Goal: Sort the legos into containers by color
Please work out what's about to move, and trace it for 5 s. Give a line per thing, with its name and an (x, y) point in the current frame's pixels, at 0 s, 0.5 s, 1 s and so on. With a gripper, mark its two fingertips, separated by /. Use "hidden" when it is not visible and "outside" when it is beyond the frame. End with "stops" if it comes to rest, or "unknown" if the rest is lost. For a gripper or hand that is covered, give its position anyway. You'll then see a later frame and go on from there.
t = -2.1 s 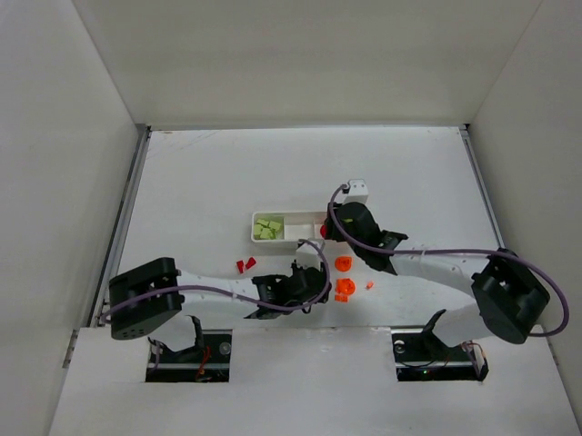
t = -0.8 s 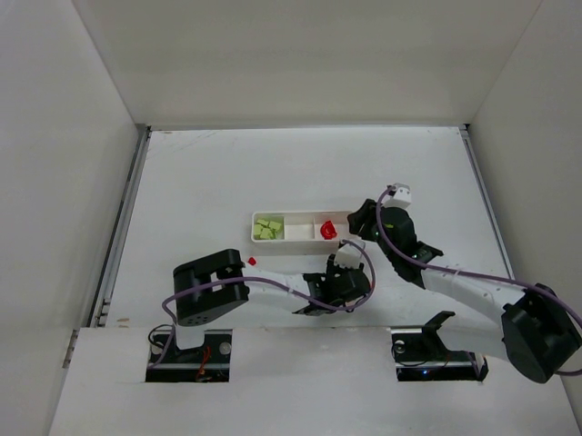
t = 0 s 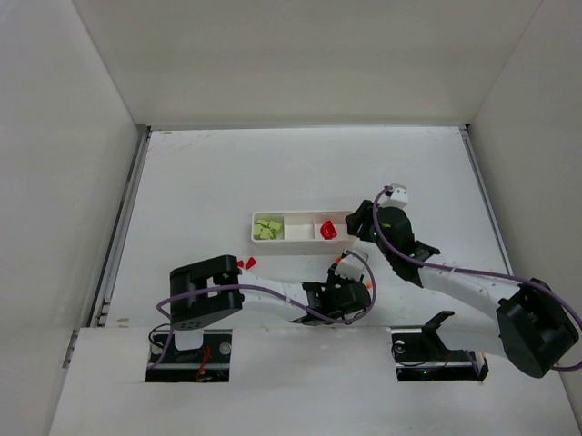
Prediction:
round orange lego: (343, 263) (343, 263) (343, 263) (343, 263) (343, 263) hidden hidden hidden hidden (294, 233) (294, 233)
robot's left gripper: (342, 285)/(352, 289) (339, 285)/(345, 287) (318, 239)/(325, 240) (288, 216)/(294, 215) (291, 221)/(298, 222) (286, 218)/(299, 218) (279, 224)/(291, 224) (272, 219)/(284, 219) (262, 217)/(275, 216) (243, 214)/(256, 211) (258, 220)/(268, 218)
robot's right gripper: (347, 217)/(362, 220) (347, 217)/(362, 220) (347, 217)/(362, 220) (343, 221)/(355, 222) (330, 248)/(338, 248) (334, 262)/(356, 260) (333, 261)/(348, 260) (332, 256)/(342, 256) (317, 242)/(327, 240) (288, 225)/(305, 222) (329, 262)/(332, 261)

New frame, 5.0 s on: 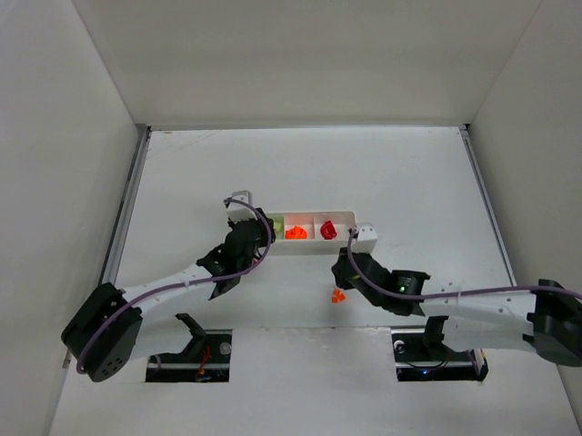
small orange lego: (335, 300) hidden hidden hidden (321, 289) (321, 289) (319, 288) (313, 287) hidden hidden hidden
robot's left gripper: (260, 221)/(271, 219) (265, 221)/(277, 220) (268, 223)/(279, 222) (268, 223)/(279, 222) (266, 222)/(277, 221) (252, 212)/(263, 210) (251, 213)/(263, 211) (252, 214)/(264, 211) (255, 216)/(267, 214) stops
robot's right gripper: (332, 267)/(336, 267) (338, 306)/(346, 304) (330, 305)/(338, 303) (327, 298)/(335, 297) (329, 295)/(332, 294) (304, 229)/(307, 229) (312, 287)/(323, 281) (314, 291)/(322, 286) (311, 289)/(321, 283) (306, 287)/(314, 281) (308, 287)/(313, 284)

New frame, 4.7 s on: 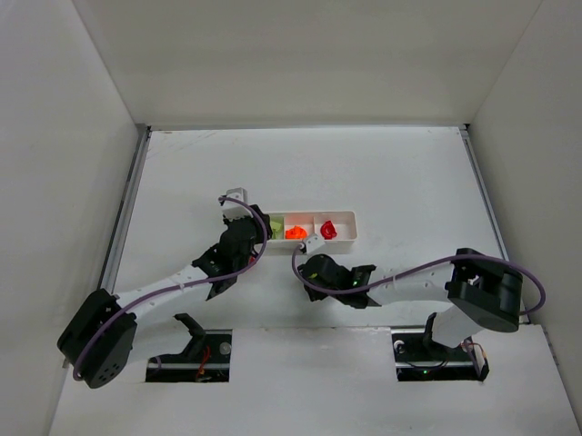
robot's left gripper: (255, 217)/(267, 215) (256, 217)/(268, 215) (256, 217)/(268, 215) (256, 217)/(268, 215) (256, 217)/(268, 215) (257, 217)/(268, 215) (257, 217)/(268, 215) (244, 209)/(256, 206) (252, 215)/(263, 213) (327, 263)/(338, 268) (363, 278)/(375, 285)
robot's right gripper: (306, 287)/(314, 282) (310, 289)/(315, 285) (310, 284)/(318, 279) (314, 292)/(325, 286) (312, 291)/(318, 287) (314, 290)/(318, 288) (317, 283)/(321, 281) (295, 226)/(299, 225) (297, 219)/(309, 216) (371, 236)/(380, 239) (396, 221)/(409, 231)

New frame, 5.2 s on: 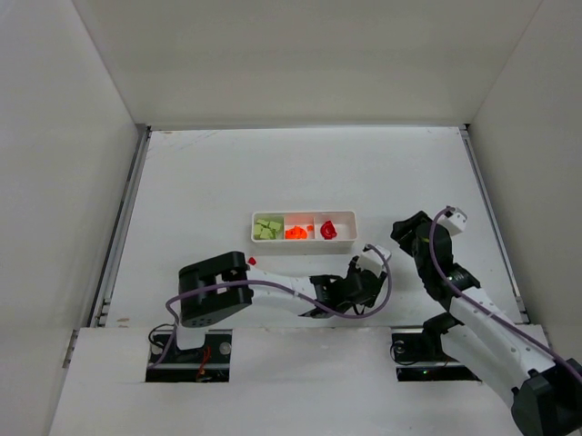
robot's left gripper: (367, 280)/(378, 288) (366, 278)/(374, 283) (359, 278)/(362, 280) (319, 222)/(323, 222) (295, 218)/(300, 218) (295, 219)/(305, 219) (287, 217)/(299, 217) (245, 230)/(258, 226) (230, 245)/(244, 240) (230, 255)/(242, 250) (230, 262)/(242, 258)
robot's right gripper: (396, 223)/(408, 232) (392, 223)/(403, 231) (389, 224)/(400, 232) (351, 250)/(360, 252) (324, 280)/(337, 276) (328, 286)/(344, 282) (330, 290)/(337, 288) (329, 291)/(338, 288) (330, 292)/(335, 291) (304, 231)/(308, 230) (292, 227)/(307, 223)

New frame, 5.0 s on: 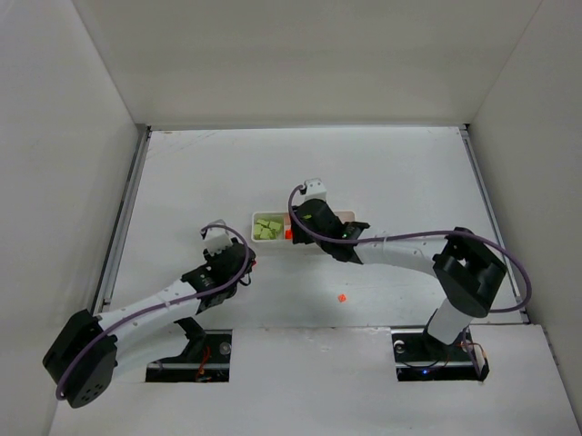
robot's left gripper: (230, 262)/(242, 257) (233, 263)/(243, 259) (232, 256)/(238, 254) (303, 214)/(310, 214) (333, 216)/(339, 216) (330, 217)/(342, 217) (269, 214)/(281, 212) (228, 232)/(239, 227) (231, 232)/(242, 228) (230, 236)/(243, 231) (238, 247)/(250, 243)
robot's right gripper: (293, 228)/(308, 224) (295, 239)/(309, 235) (313, 230)/(328, 227) (367, 214)/(371, 215) (369, 213)/(376, 216) (366, 216)/(374, 219) (338, 263)/(348, 262) (334, 295)/(347, 292) (335, 297)/(339, 295) (325, 284)/(328, 283) (293, 220)/(297, 220)

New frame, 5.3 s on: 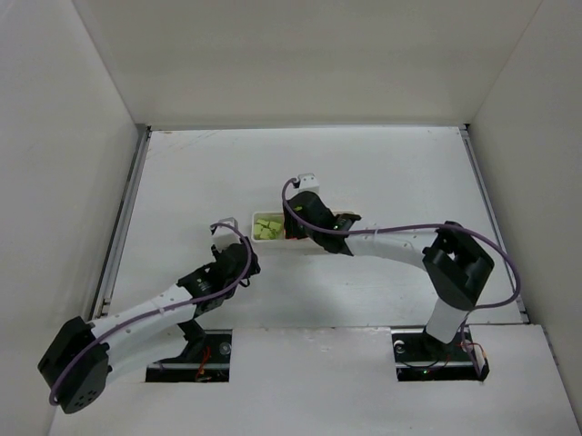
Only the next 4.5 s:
robot's left gripper: (241, 258)/(255, 255) (242, 264)/(256, 263) (249, 260)/(254, 259) (267, 236)/(272, 235) (318, 216)/(323, 216) (338, 220)/(346, 221) (325, 211)/(339, 212) (250, 219)/(267, 215) (206, 248)/(220, 237) (206, 253)/(219, 242)
robot's right gripper: (286, 225)/(299, 222) (298, 224)/(313, 222) (311, 226)/(325, 224) (342, 213)/(356, 215) (376, 208)/(390, 215) (378, 205)/(391, 213) (376, 207)/(390, 215) stops

